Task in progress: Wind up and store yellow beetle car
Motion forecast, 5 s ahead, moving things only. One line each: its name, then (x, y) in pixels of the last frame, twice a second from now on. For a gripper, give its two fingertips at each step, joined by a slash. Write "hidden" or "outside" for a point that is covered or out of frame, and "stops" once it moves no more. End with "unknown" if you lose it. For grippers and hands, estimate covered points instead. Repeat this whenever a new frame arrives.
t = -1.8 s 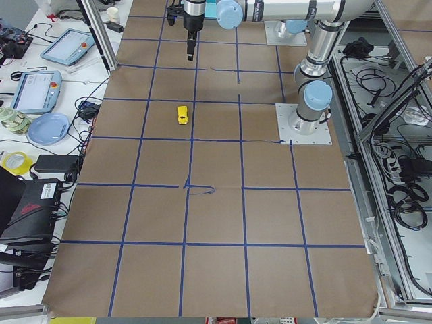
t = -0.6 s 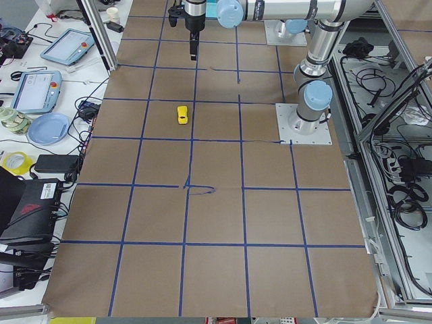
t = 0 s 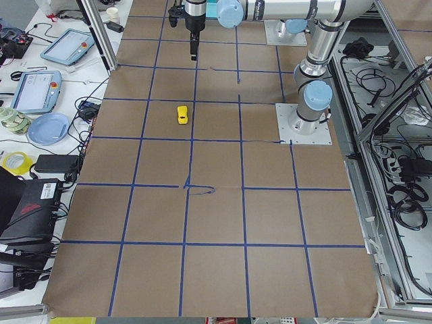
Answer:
robot's left gripper: (194, 60)/(195, 47) (195, 60)/(196, 47) (195, 61)/(196, 48) (195, 62)/(196, 48) (195, 62)/(196, 48) (195, 61)/(196, 48) (195, 61)/(196, 48) (195, 61)/(196, 48) (195, 61)/(196, 48) (191, 63)/(195, 50) (180, 70)/(192, 59)

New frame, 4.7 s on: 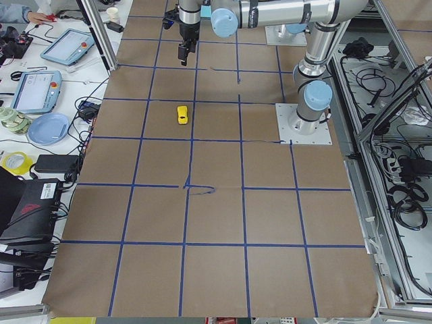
yellow beetle toy car: (182, 115) (182, 115) (182, 115) (182, 115) (182, 115) (182, 115) (183, 115) (183, 117) (182, 121) (182, 124) (182, 128)
robot's left gripper: (186, 65)/(193, 52) (178, 74)/(194, 66) (174, 92)/(192, 90) (169, 104)/(186, 104) (174, 111)/(190, 111) (175, 113)/(191, 112) (177, 113)/(189, 113) (180, 115)/(187, 115) (179, 120)/(187, 120) (179, 124)/(187, 124) (179, 127)/(188, 127)

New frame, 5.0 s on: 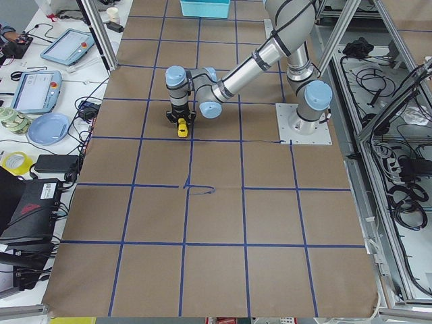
yellow beetle toy car: (182, 128) (182, 130) (182, 132) (183, 118) (186, 89) (187, 61) (189, 37) (190, 26) hidden hidden hidden
robot's left gripper: (179, 127)/(188, 127) (179, 130)/(188, 130) (179, 133)/(187, 133) (175, 132)/(190, 132) (173, 131)/(191, 131) (173, 131)/(190, 131) (172, 130)/(190, 130) (172, 124)/(190, 122) (176, 108)/(191, 100) (184, 83)/(192, 70) (199, 65)/(200, 51)
robot's right gripper: outside outside outside outside outside outside outside outside (202, 0)/outside (198, 8)/(186, 4) (194, 17)/(181, 14)

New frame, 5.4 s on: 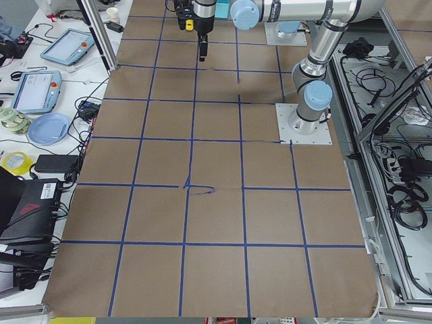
robot's right gripper: (196, 20)/(183, 18) (200, 22)/(187, 21) (199, 23)/(187, 22) (197, 25)/(187, 24) (191, 20)/(185, 19) (190, 0)/outside outside outside outside (211, 3)/(204, 4) outside

